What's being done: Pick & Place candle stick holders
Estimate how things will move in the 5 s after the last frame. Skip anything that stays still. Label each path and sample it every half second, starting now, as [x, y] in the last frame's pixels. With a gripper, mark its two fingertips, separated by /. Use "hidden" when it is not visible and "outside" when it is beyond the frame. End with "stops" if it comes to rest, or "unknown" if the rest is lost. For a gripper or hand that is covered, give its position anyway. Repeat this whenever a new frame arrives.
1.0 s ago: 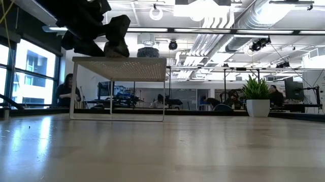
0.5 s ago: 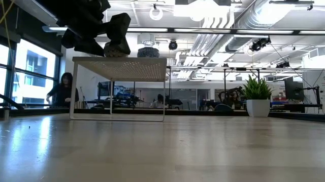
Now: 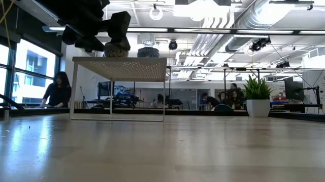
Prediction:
robot's left gripper: [108, 50]/[130, 48] [114, 39]/[135, 38] [129, 13]/[148, 9] outside outside outside outside outside outside outside [55, 10]/[55, 10]
robot's right gripper: outside outside outside outside outside outside outside outside outside outside [273, 11]/[273, 11]

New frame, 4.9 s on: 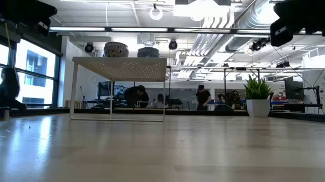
robot's left gripper: [56, 10]/[56, 10] [53, 28]/[53, 28] [52, 29]/[52, 29] [43, 21]/[43, 21] [52, 26]/[52, 26] [63, 35]/[63, 35] [65, 37]/[65, 37] stops
robot's right gripper: [275, 7]/[275, 7] [261, 24]/[261, 24] [252, 31]/[252, 31] [246, 41]/[246, 41] [243, 49]/[243, 49] [244, 60]/[244, 60] stops

